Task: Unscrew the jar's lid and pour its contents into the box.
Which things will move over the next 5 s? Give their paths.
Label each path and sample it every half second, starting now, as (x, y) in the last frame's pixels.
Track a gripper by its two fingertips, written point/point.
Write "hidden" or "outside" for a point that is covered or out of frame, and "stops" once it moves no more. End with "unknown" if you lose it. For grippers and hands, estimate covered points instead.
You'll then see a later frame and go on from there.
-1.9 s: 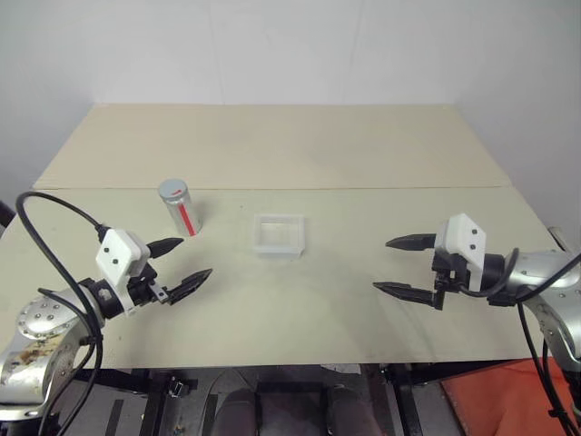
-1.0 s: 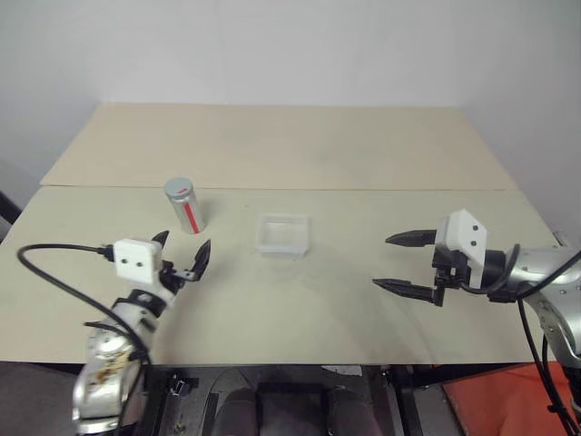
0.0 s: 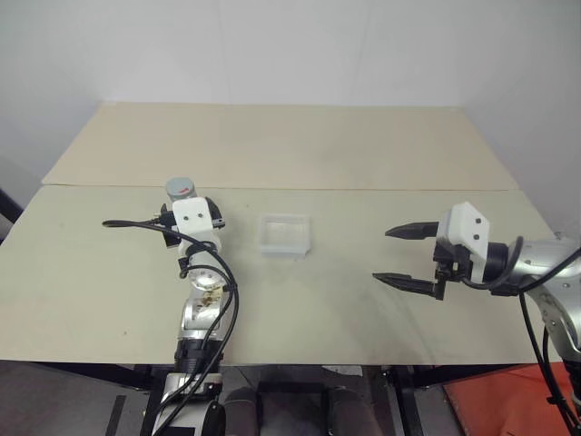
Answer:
silver jar with red stripe: (184, 209) (187, 208) (188, 206) (192, 205) (190, 190) (220, 225) (249, 236) (276, 238) (276, 239) (279, 253) (277, 257)
gray lid with red arrow: (180, 188) (181, 188) (181, 186) (185, 185) (184, 168) (215, 198) (245, 210) (274, 213) (274, 214) (279, 229) (277, 232)
left gripper: (164, 203)/(206, 197) (168, 199)/(209, 191) (169, 193)/(206, 186) (176, 191)/(204, 185) (176, 175)/(202, 174) (217, 207)/(234, 219) (249, 216)/(263, 236) (277, 216)/(288, 243) (277, 216)/(288, 243) (285, 231)/(292, 259) (283, 236)/(288, 264)
right gripper: (385, 233)/(372, 274) (385, 233)/(372, 274) (385, 234)/(372, 275) (385, 237)/(372, 278) (383, 239)/(371, 280) (366, 213)/(350, 254) (323, 199)/(305, 238) (276, 189)/(256, 227) (270, 197)/(256, 227) (266, 213)/(271, 247) (252, 217)/(270, 262)

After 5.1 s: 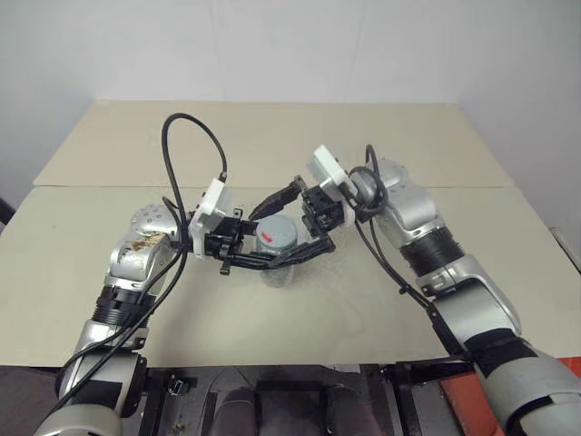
silver jar with red stripe: (277, 257) (262, 243) (272, 239) (269, 242) (261, 243) (269, 229) (271, 231) (269, 229) (255, 233) (263, 229) (267, 228)
gray lid with red arrow: (276, 232) (260, 219) (269, 214) (267, 216) (259, 219) (267, 203) (270, 205) (266, 203) (252, 209) (260, 204) (264, 203)
left gripper: (282, 236)/(287, 264) (266, 222)/(276, 246) (273, 218)/(283, 243) (271, 221)/(281, 245) (266, 223)/(276, 247) (271, 207)/(281, 232) (274, 210)/(284, 234) (271, 208)/(281, 233) (258, 212)/(269, 236) (266, 207)/(277, 232) (270, 208)/(280, 233)
right gripper: (249, 217)/(269, 265) (280, 189)/(271, 234) (262, 187)/(237, 223) (273, 194)/(251, 231) (319, 183)/(295, 214) (292, 180)/(272, 223) (265, 177)/(240, 211) (266, 179)/(241, 213) (304, 178)/(280, 211) (292, 185)/(272, 222) (269, 185)/(248, 223)

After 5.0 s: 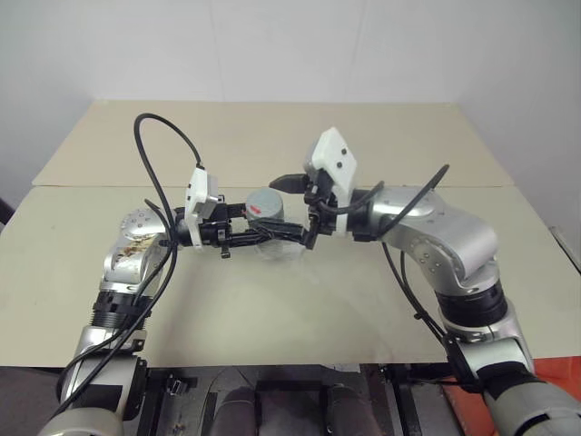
silver jar with red stripe: (267, 228) (266, 229) (265, 231) (266, 236) (268, 241) (267, 244) (265, 244) (264, 244) stops
gray lid with red arrow: (264, 203) (263, 204) (262, 206) (264, 211) (266, 216) (265, 220) (263, 220) (262, 220) (262, 220) (262, 218) (274, 210)
left gripper: (270, 208)/(280, 233) (269, 209)/(279, 233) (268, 210)/(278, 234) (269, 215)/(279, 240) (271, 220)/(280, 245) (270, 224)/(279, 249) (268, 224)/(278, 249) stops
right gripper: (269, 185)/(248, 223) (265, 188)/(247, 221) (262, 192)/(248, 220) (264, 197)/(250, 225) (265, 202)/(251, 231) (265, 206)/(251, 236) (269, 205)/(253, 240) (270, 202)/(252, 239) (265, 199)/(248, 237) (263, 203)/(249, 232) (273, 197)/(261, 224)

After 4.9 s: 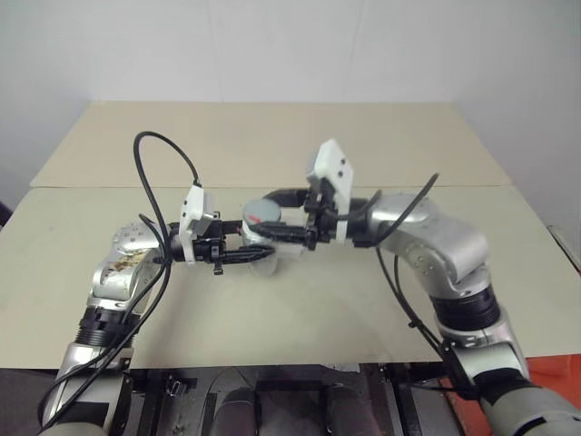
silver jar with red stripe: (261, 245) (255, 244) (245, 213) (235, 181) (248, 157) (268, 166) (281, 163) (246, 161) (230, 189) (232, 212) (233, 213)
gray lid with red arrow: (261, 213) (324, 202) (335, 220) (347, 238) (358, 253) stops
left gripper: (266, 226)/(275, 250) (258, 224)/(268, 248) (248, 194)/(259, 217) (238, 163)/(250, 186) (255, 152)/(267, 153) (277, 164)/(286, 167) (292, 163)/(300, 167) (243, 139)/(261, 162) (221, 175)/(243, 183) (219, 199)/(244, 206) (210, 212)/(242, 230)
right gripper: (261, 199)/(249, 227) (325, 189)/(310, 211) (337, 201)/(324, 228) (349, 213)/(338, 244) (360, 222)/(350, 256) (358, 216)/(348, 249) (357, 210)/(345, 243) (354, 208)/(342, 240) (354, 202)/(340, 233) (355, 205)/(340, 236) (355, 210)/(341, 242)

